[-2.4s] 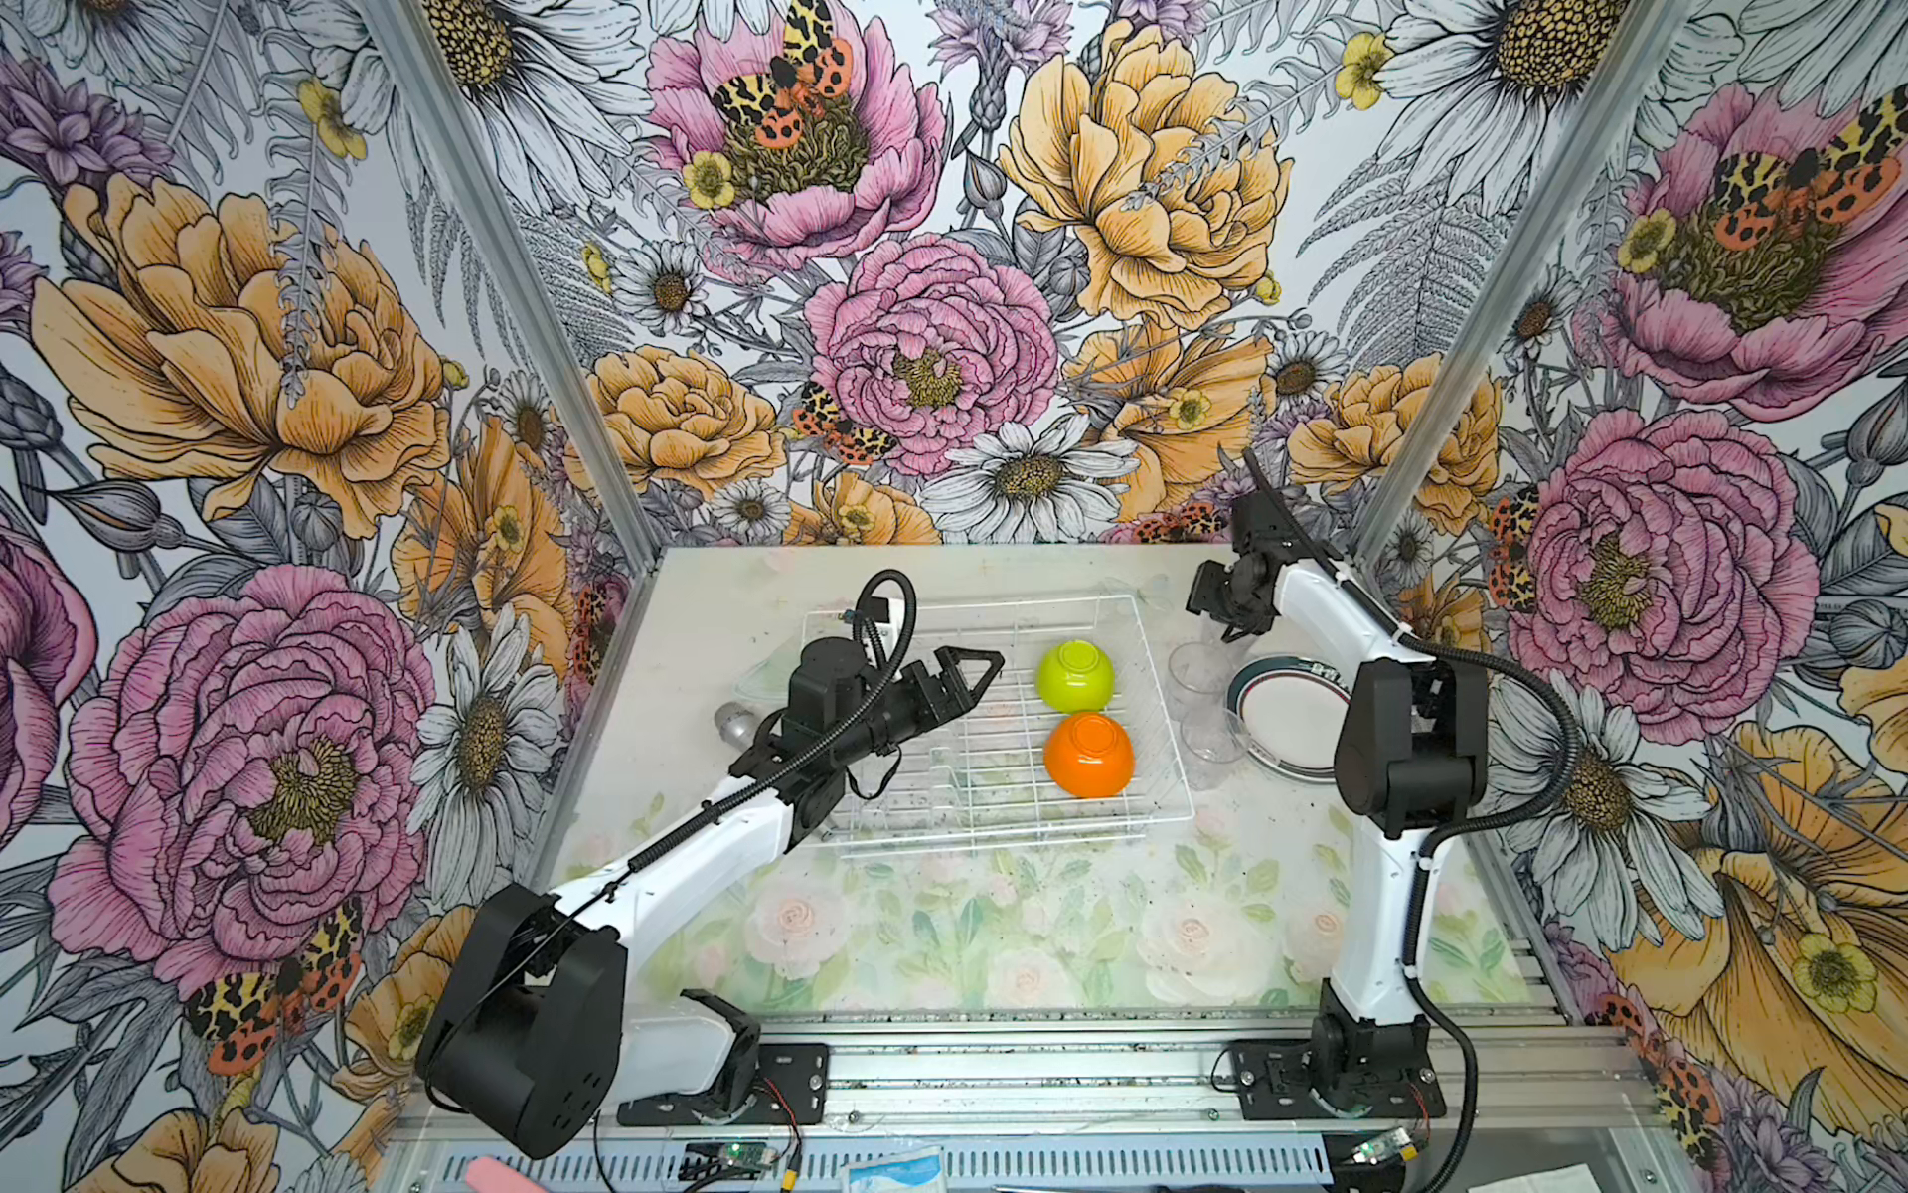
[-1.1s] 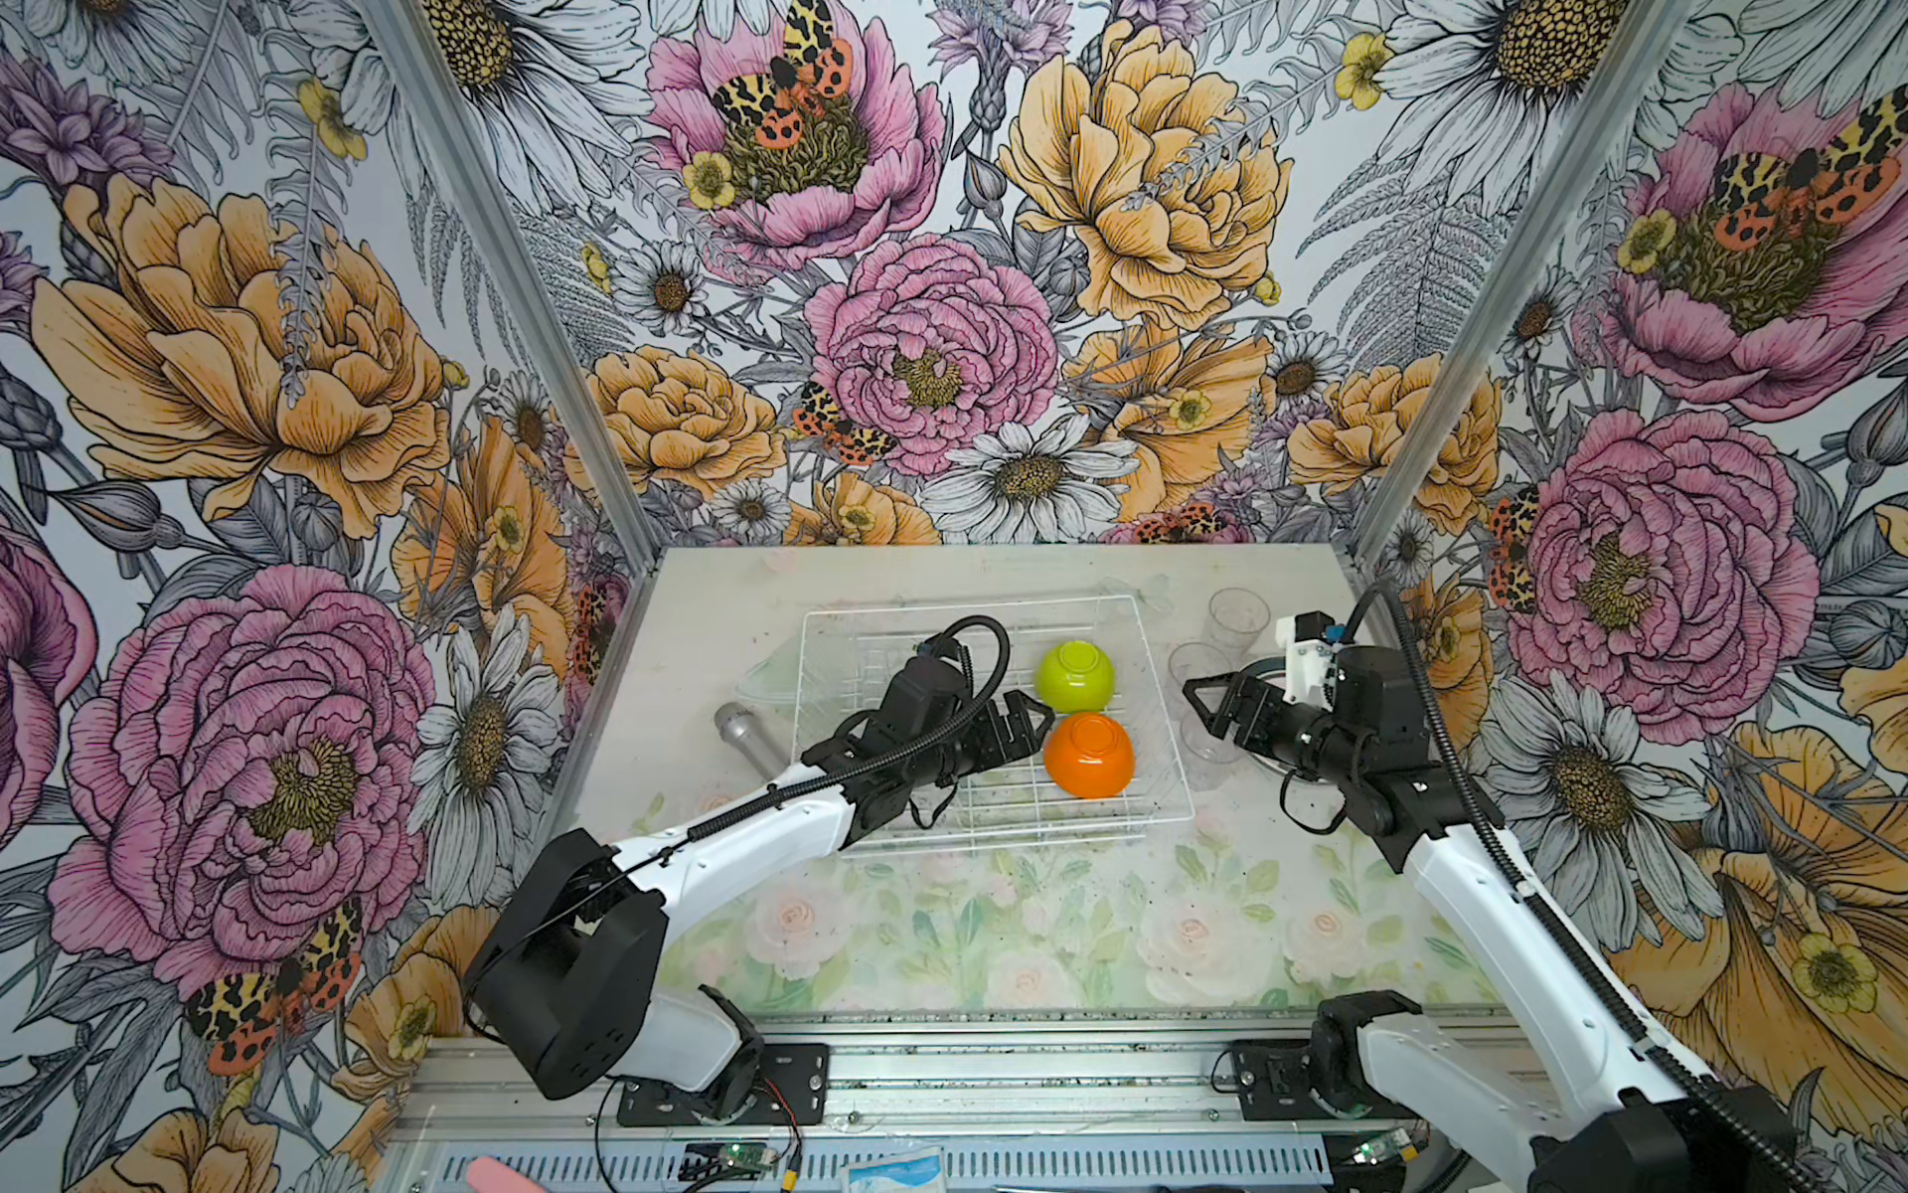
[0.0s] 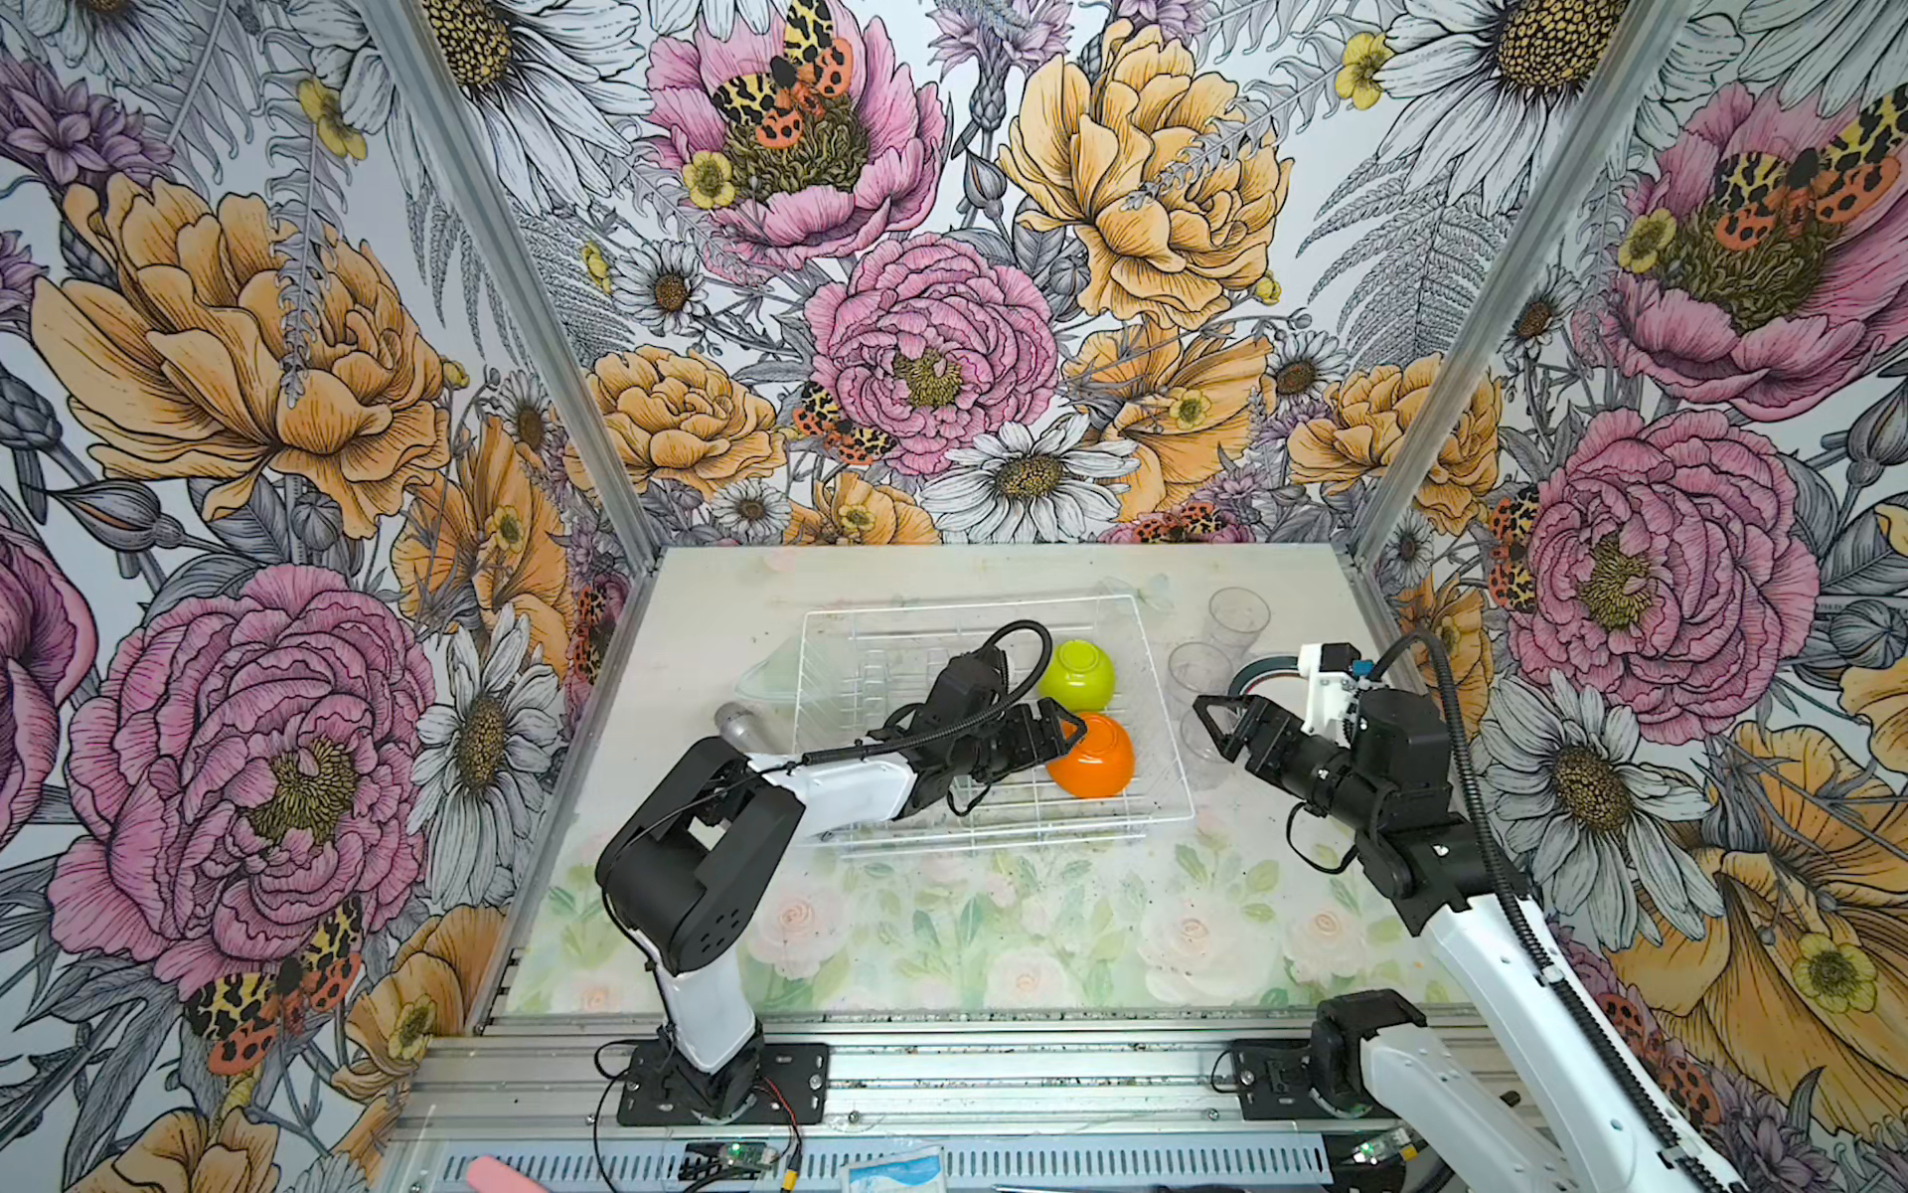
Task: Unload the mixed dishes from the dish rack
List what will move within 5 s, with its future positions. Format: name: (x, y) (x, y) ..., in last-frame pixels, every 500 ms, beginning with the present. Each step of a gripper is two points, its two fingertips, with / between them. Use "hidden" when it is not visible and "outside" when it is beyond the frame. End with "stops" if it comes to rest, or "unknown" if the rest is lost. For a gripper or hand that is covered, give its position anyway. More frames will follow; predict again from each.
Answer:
orange bowl with white inside: (1088, 755) (1090, 755) (1094, 753) (1097, 747) (1108, 738) (1102, 733) (1094, 716) (1081, 656) (1067, 596) (1045, 578) (1024, 564)
left gripper: (1085, 725)/(1064, 749) (1090, 723)/(1069, 746) (1100, 716)/(1076, 741) (1103, 704)/(1074, 735) (1112, 693)/(1081, 727) (1114, 697)/(1088, 722) (1113, 689)/(1092, 707) (1100, 628)/(1083, 647) (1088, 567)/(1073, 588) (1061, 546)/(1049, 569) (1033, 530)/(1023, 556)
right gripper: (1196, 701)/(1225, 752) (1198, 703)/(1225, 754) (1198, 706)/(1225, 759) (1198, 713)/(1225, 764) (1199, 716)/(1226, 767) (1200, 716)/(1227, 767) (1195, 711)/(1220, 763) (1162, 690)/(1180, 747) (1130, 668)/(1139, 731) (1052, 621)/(1067, 691) (1025, 598)/(1042, 667)

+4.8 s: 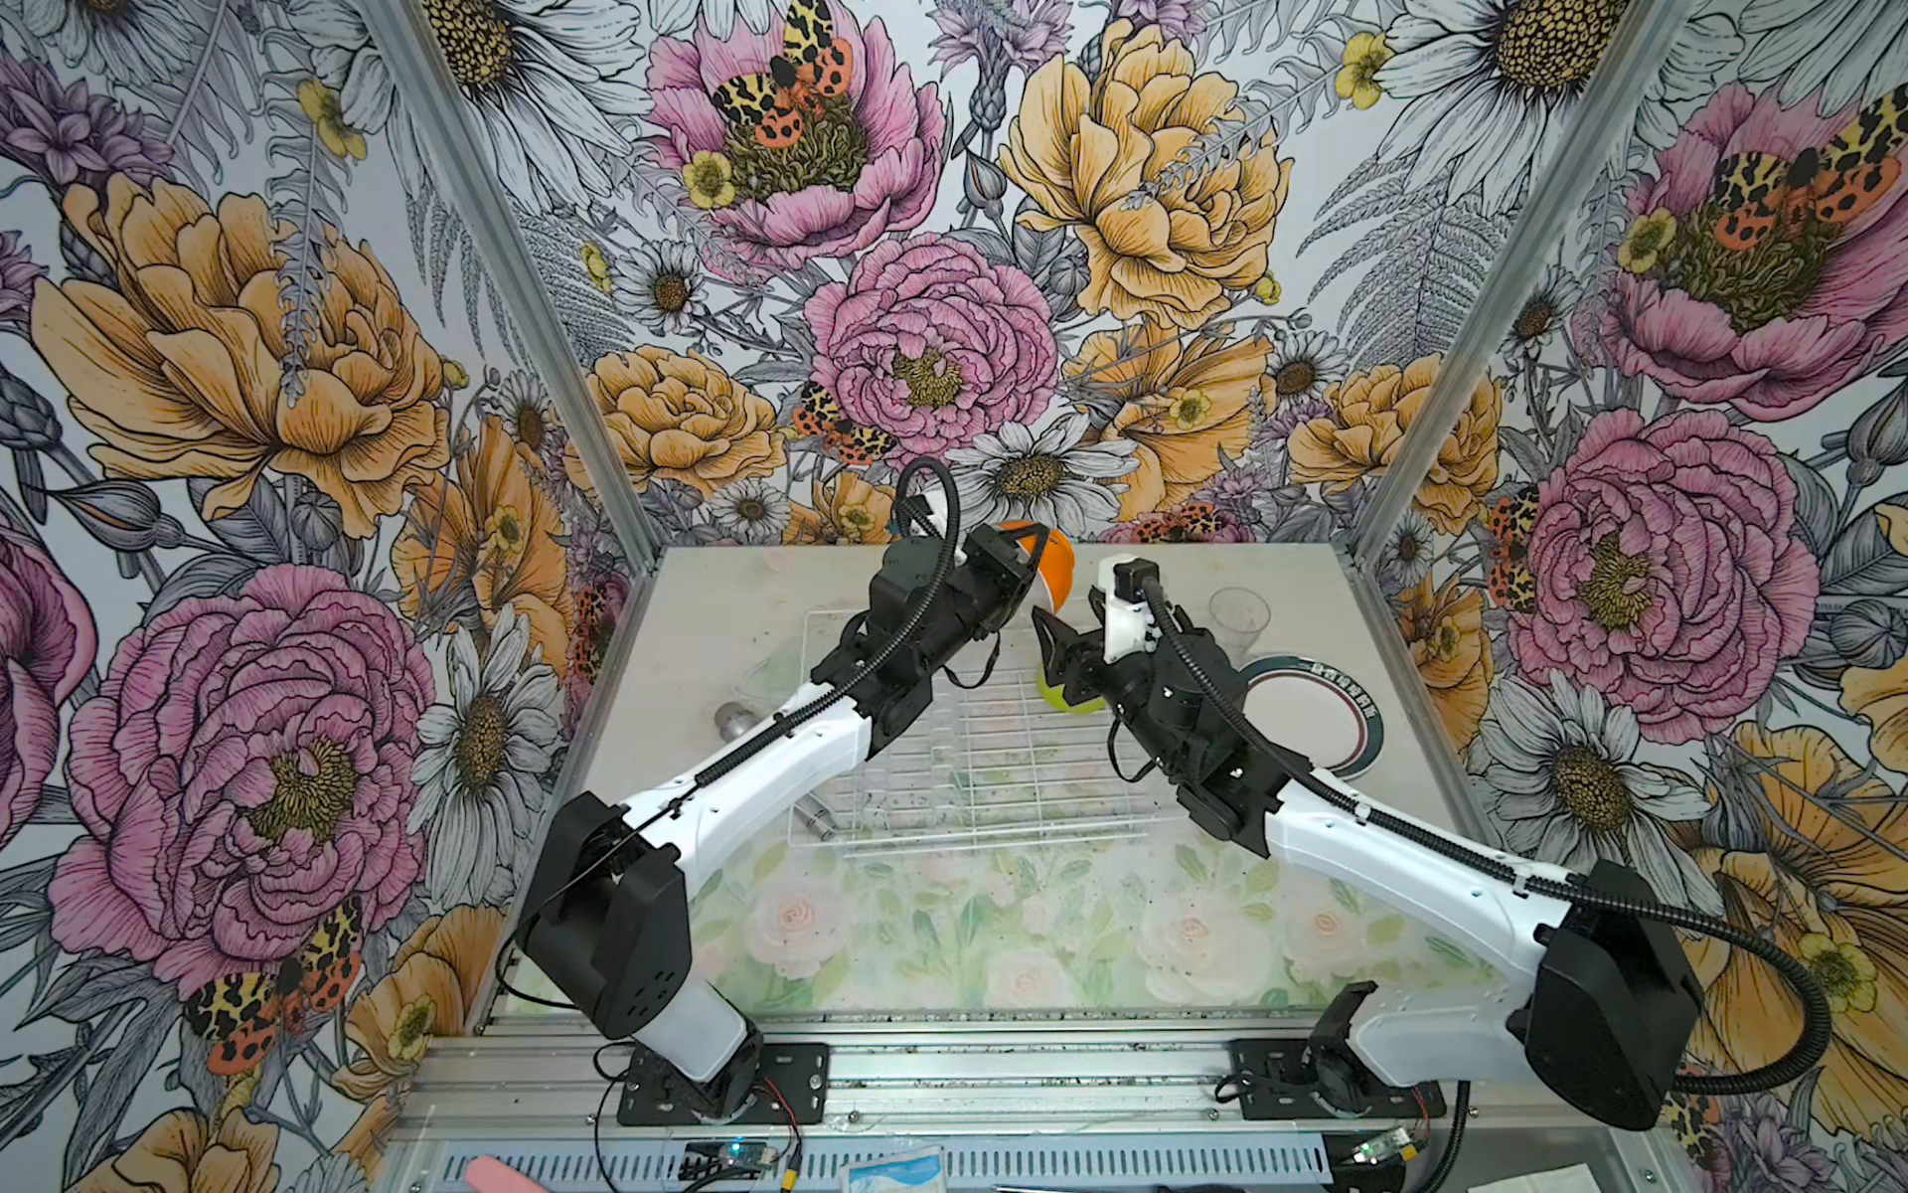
orange bowl with white inside: (1035, 564) (1008, 564) (1001, 555) (999, 547) (1001, 543) (1009, 551) (1093, 562) (1196, 608) (1252, 701) (1239, 767) (1232, 798)
left gripper: (1046, 528)/(1035, 555) (1014, 534)/(1005, 558) (1005, 523)/(998, 549) (1002, 514)/(996, 541) (1007, 516)/(1001, 540) (1010, 511)/(1017, 555) (1009, 515)/(1000, 570) (1002, 544)/(981, 595) (999, 586)/(976, 624) stops
right gripper: (1035, 608)/(1049, 680) (1011, 582)/(1031, 647) (1008, 569)/(1027, 634) (1012, 556)/(1026, 620) (1029, 550)/(1033, 594) (1047, 554)/(1045, 580) (1134, 571)/(1126, 596) (1233, 626)/(1219, 651) (1292, 718)/(1274, 742) (1284, 767)/(1268, 793) (1275, 785)/(1260, 814)

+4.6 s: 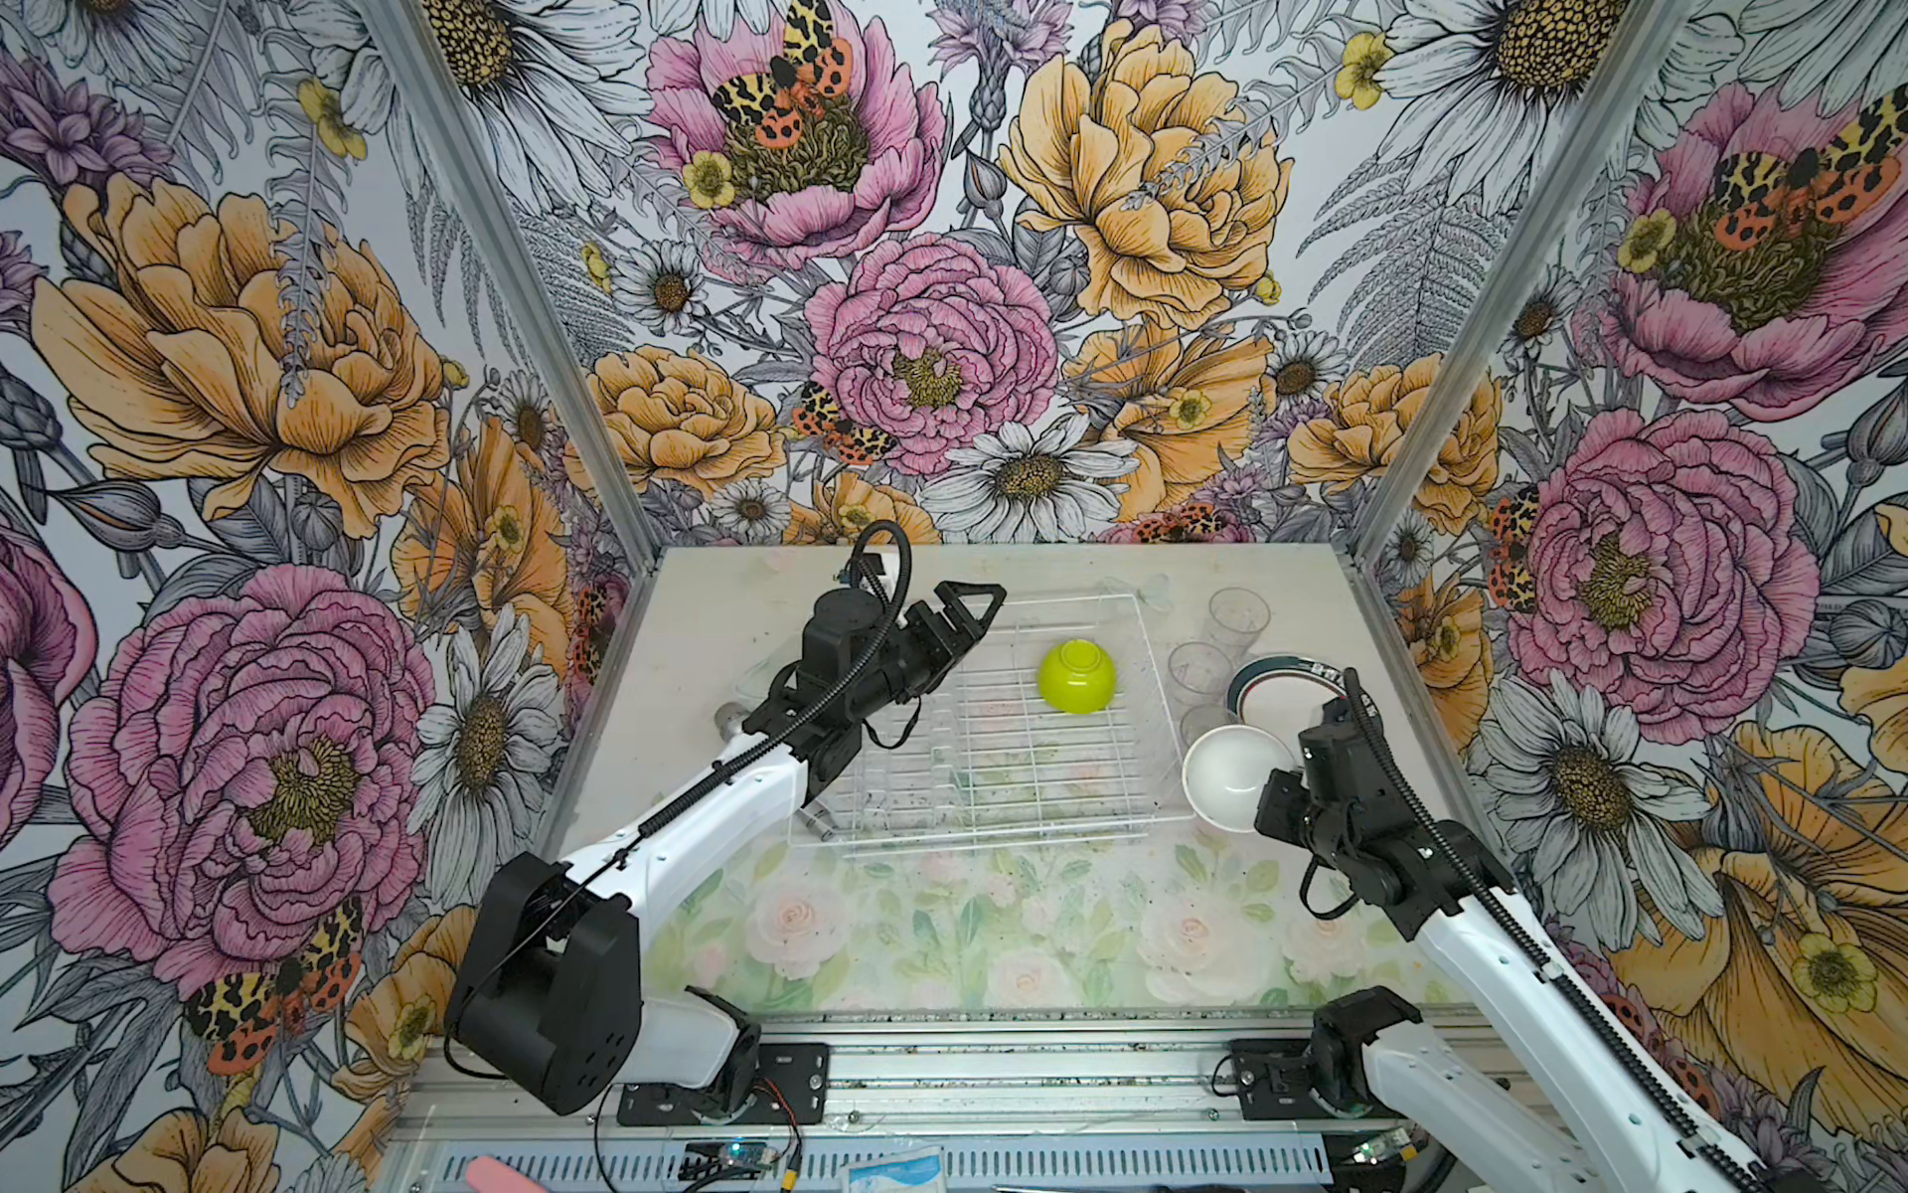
orange bowl with white inside: (1237, 778) (1231, 802) (1211, 827) stops
left gripper: (1005, 591)/(981, 629) (1008, 591)/(984, 629) (1000, 600)/(976, 637) (984, 595)/(960, 637) (977, 606)/(954, 646) (991, 623)/(971, 657) (1020, 621)/(999, 649) (1037, 623)/(1012, 652) (1052, 626)/(1021, 658) (1067, 629)/(1030, 664) (1077, 637)/(1031, 673)
right gripper: (1282, 775)/(1267, 802) (1273, 787)/(1258, 817) (1251, 807)/(1238, 837) (1245, 810)/(1233, 846) (1244, 802)/(1232, 848) (1252, 782)/(1245, 835) (1240, 774)/(1251, 835) (1241, 774)/(1254, 839) stops

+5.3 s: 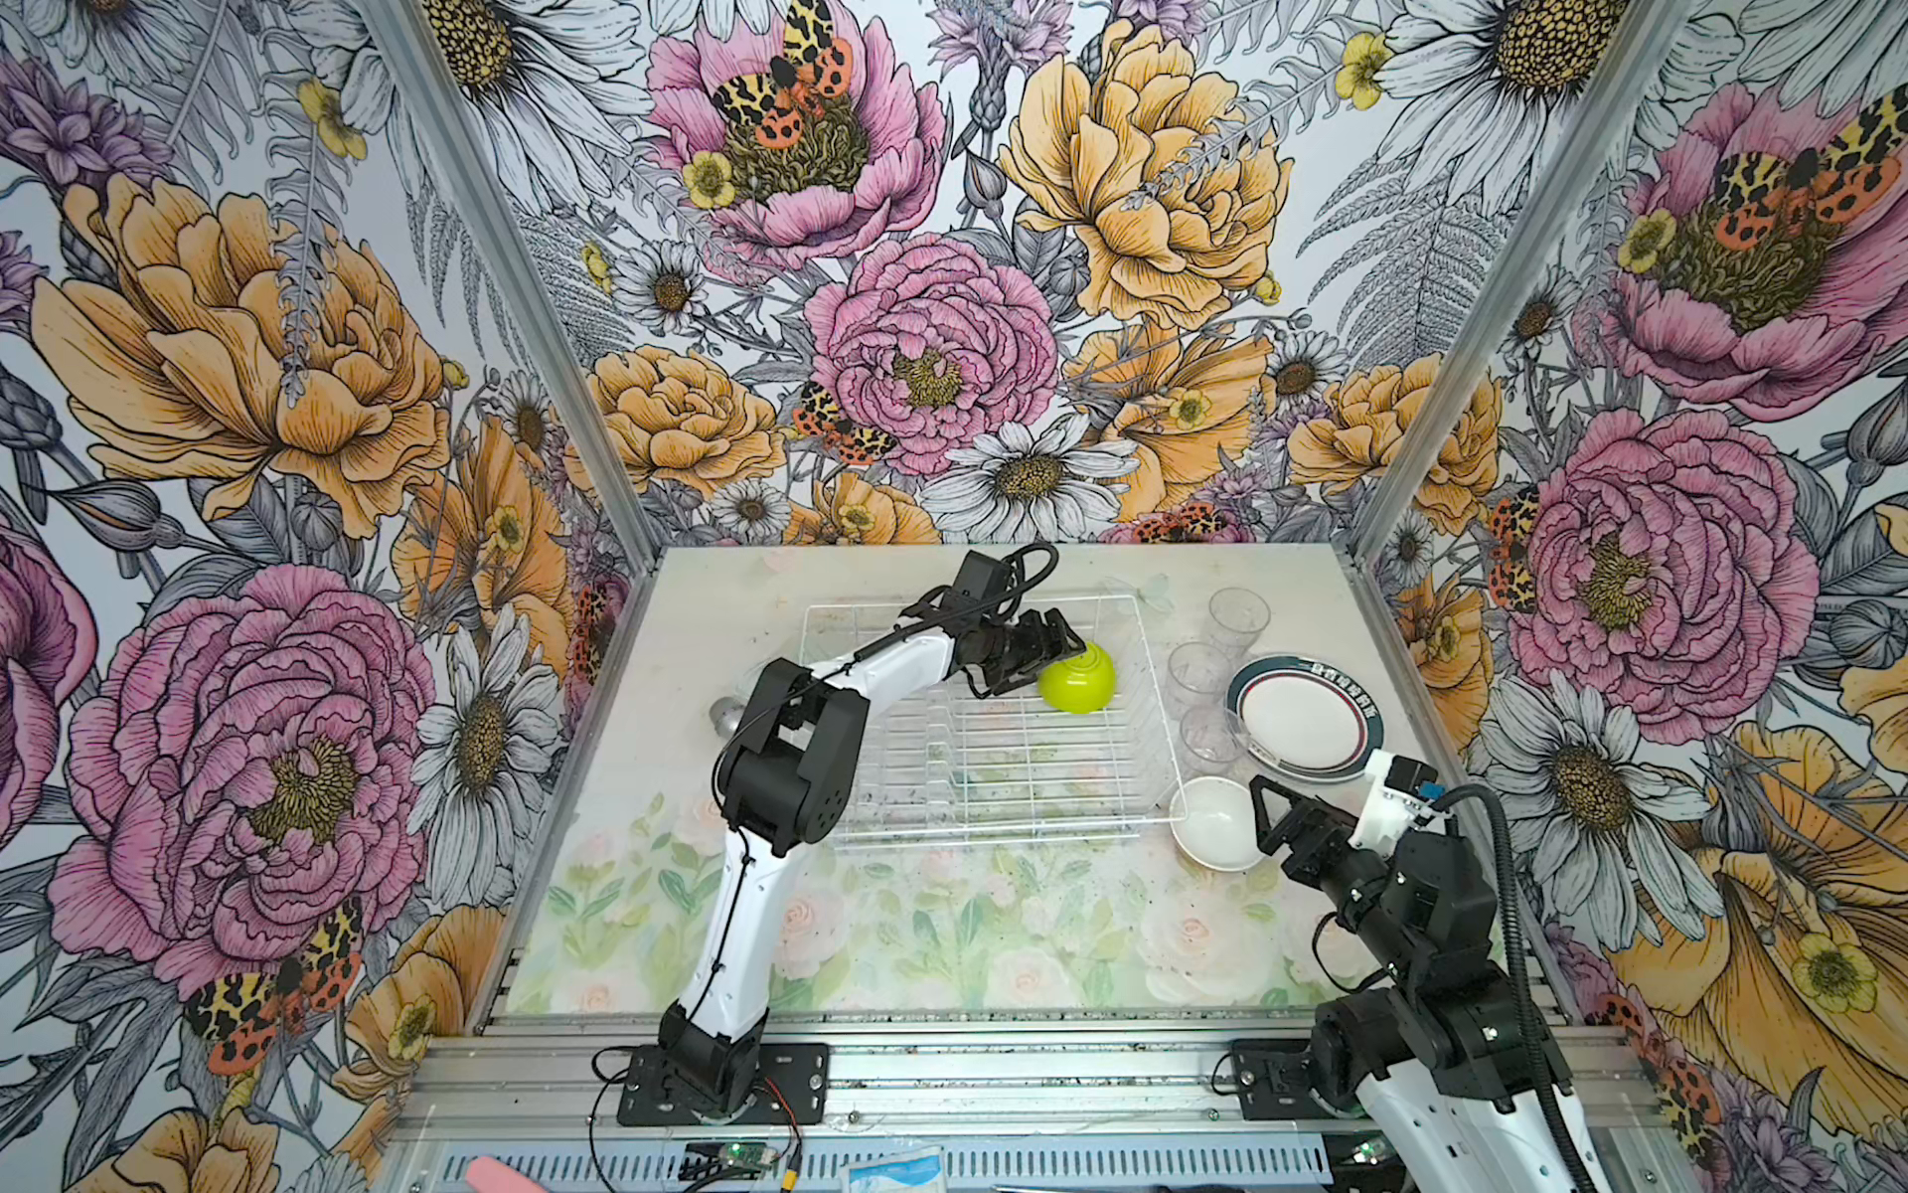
lime green bowl: (1076, 677) (1076, 677) (1076, 677) (1076, 677) (1092, 696) (1118, 728) (1118, 734) (1118, 740) (1116, 748) (1099, 743) (1074, 726)
white wire dish rack: (990, 719) (990, 719) (990, 719) (990, 719) (997, 732) (1008, 755) (1006, 759) (1005, 764) (998, 775) (985, 787) (969, 783)
left gripper: (1082, 644)/(1031, 680) (1082, 640)/(1025, 676) (1071, 636)/(1014, 672) (1073, 639)/(1015, 673) (1099, 658)/(1040, 690) (1133, 686)/(1073, 716) (1128, 687)/(1069, 719) (1124, 689)/(1064, 722) (1115, 689)/(1060, 728) (1098, 684)/(1046, 727) (1082, 676)/(1030, 721)
right gripper: (1252, 778)/(1261, 850) (1254, 772)/(1263, 841) (1266, 755)/(1273, 827) (1275, 742)/(1281, 817) (1273, 739)/(1280, 813) (1267, 737)/(1276, 811) (1227, 764)/(1248, 822) (1187, 790)/(1219, 832) (1158, 794)/(1185, 826) (1154, 773)/(1169, 798) (1141, 738)/(1148, 762)

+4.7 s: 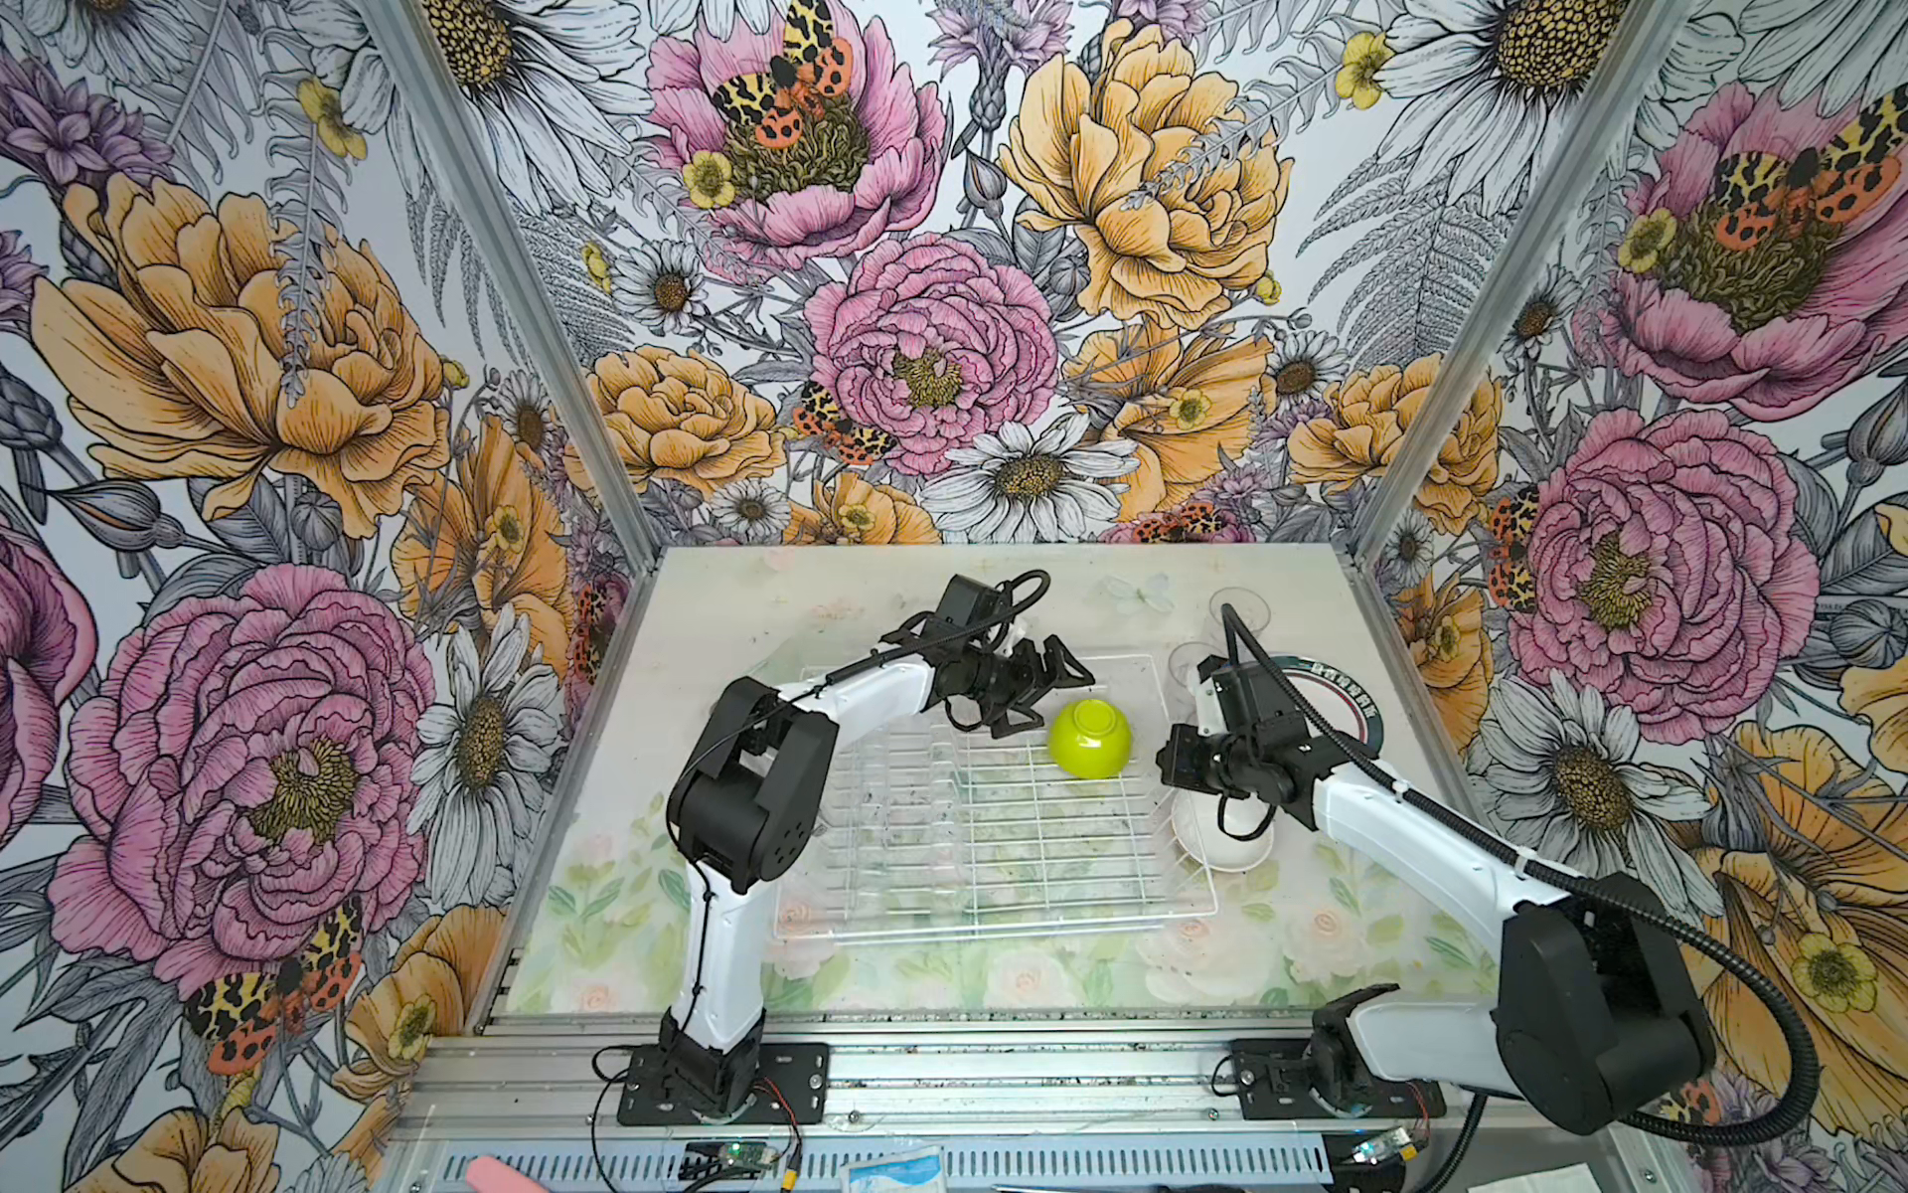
lime green bowl: (1088, 737) (1064, 719) (1057, 699) (1054, 693) (1053, 692) (1055, 689) (1062, 684) (1069, 671) stops
white wire dish rack: (978, 793) (963, 775) (960, 746) (958, 738) (957, 736) stops
left gripper: (1091, 680)/(1040, 725) (1076, 674)/(1022, 719) (1064, 679)/(1015, 724) (1057, 676)/(1009, 720) (1054, 669)/(1006, 715) (1060, 658)/(1015, 708) (1061, 649)/(1019, 704) (1071, 635)/(1032, 692) (1072, 632)/(1039, 683) (1071, 632)/(1045, 675) (1070, 632)/(1051, 667)
right gripper: (1157, 758)/(1166, 781) (1130, 725)/(1136, 749) (1120, 707)/(1126, 729) stops

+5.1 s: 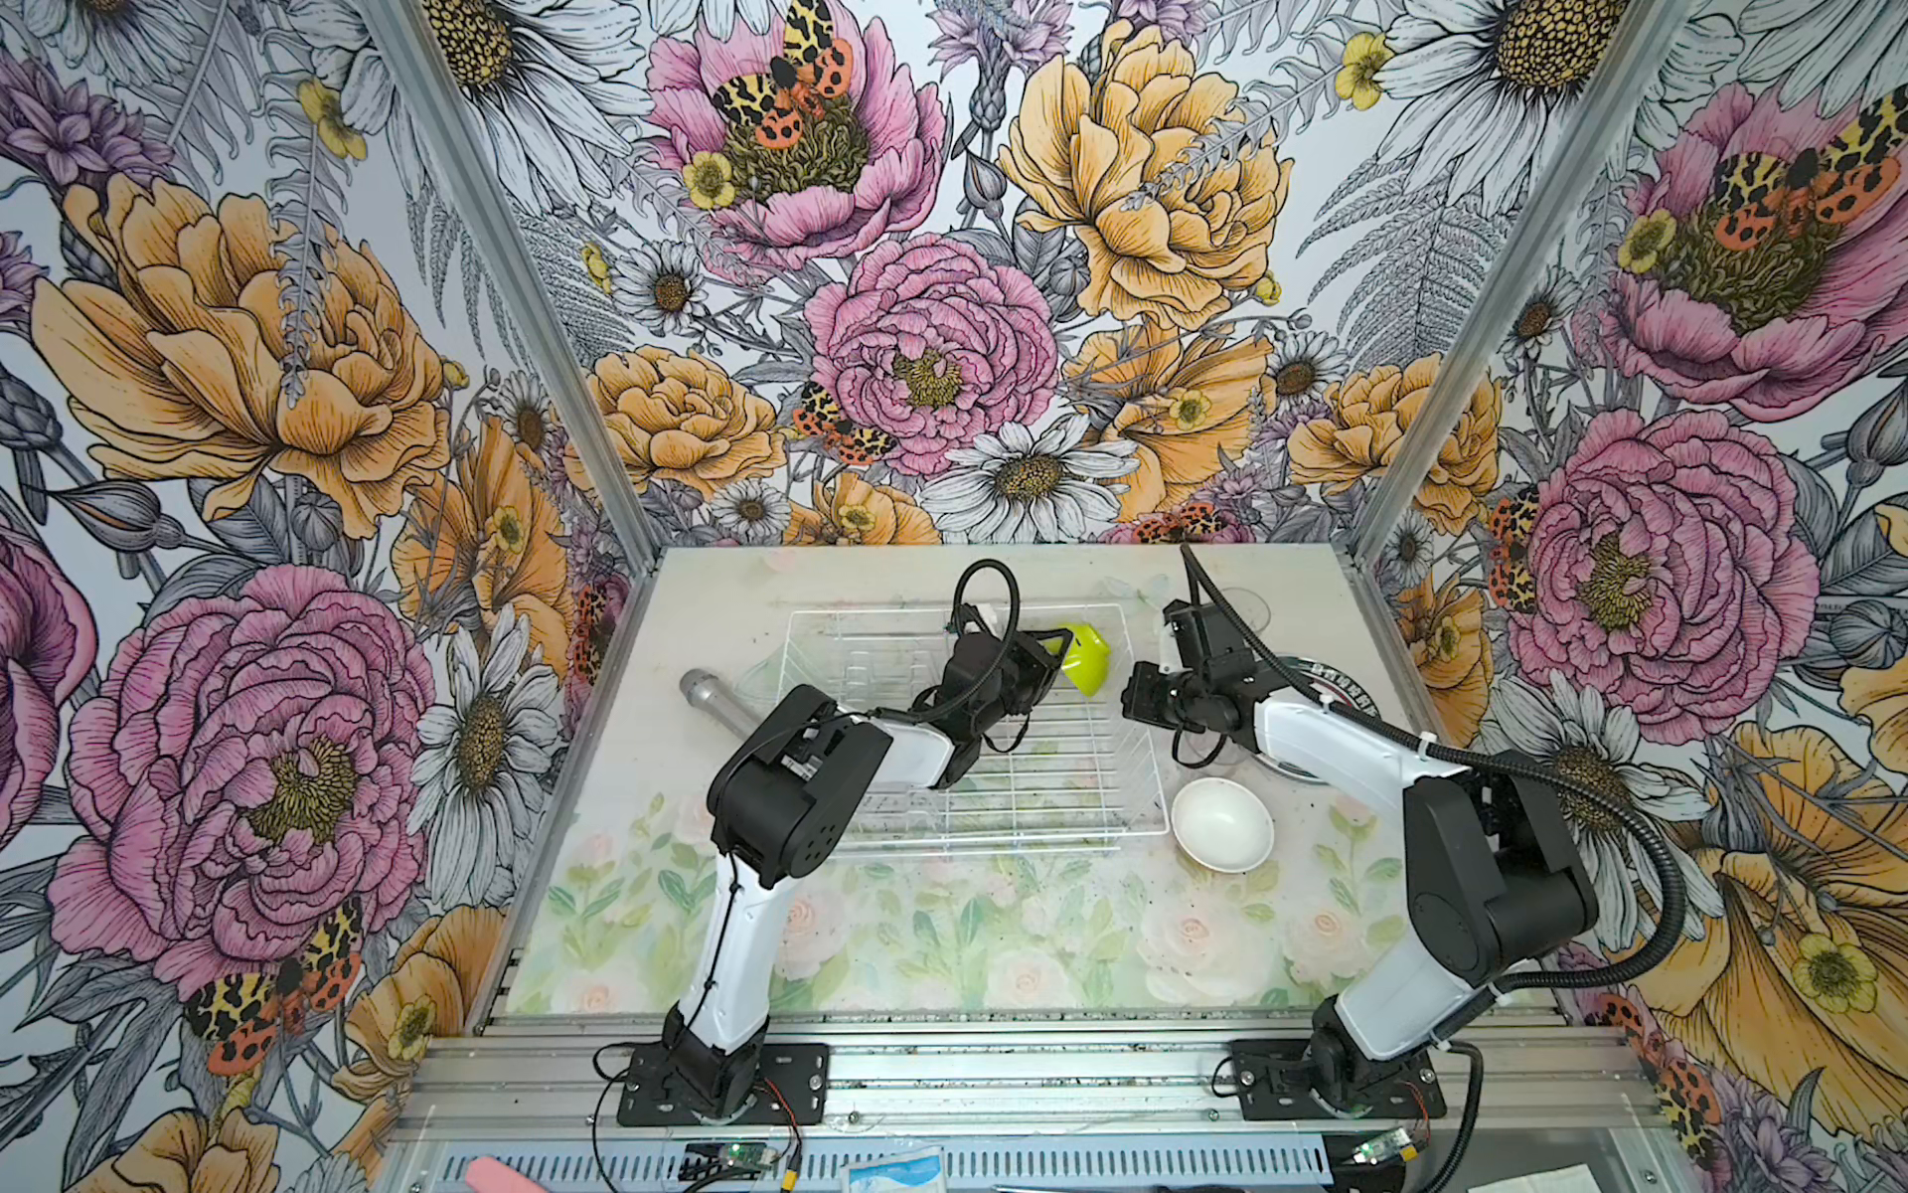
lime green bowl: (1076, 659) (1069, 658) (1061, 657) (1067, 638) (1082, 608) (1078, 598) (1070, 593) (1061, 588) (1058, 591) (1057, 597) (1052, 611)
left gripper: (1070, 632)/(1052, 665) (1071, 629)/(1055, 658) (1073, 625)/(1057, 650) (1083, 605)/(1068, 629) (1100, 576)/(1085, 599) (1093, 565)/(1080, 590) (1080, 560)/(1069, 586) (1067, 555)/(1058, 582) (1069, 558)/(1059, 585) (1072, 556)/(1059, 590) (1067, 537)/(1049, 599)
right gripper: (1121, 695)/(1127, 716) (1121, 670)/(1133, 697) (1121, 645)/(1139, 679) (1108, 642)/(1128, 686) (1087, 654)/(1105, 711) (1081, 642)/(1092, 704) (1078, 624)/(1083, 689) (1076, 605)/(1073, 674) (1073, 596)/(1071, 658) (1072, 599)/(1071, 641) (1067, 611)/(1064, 638)

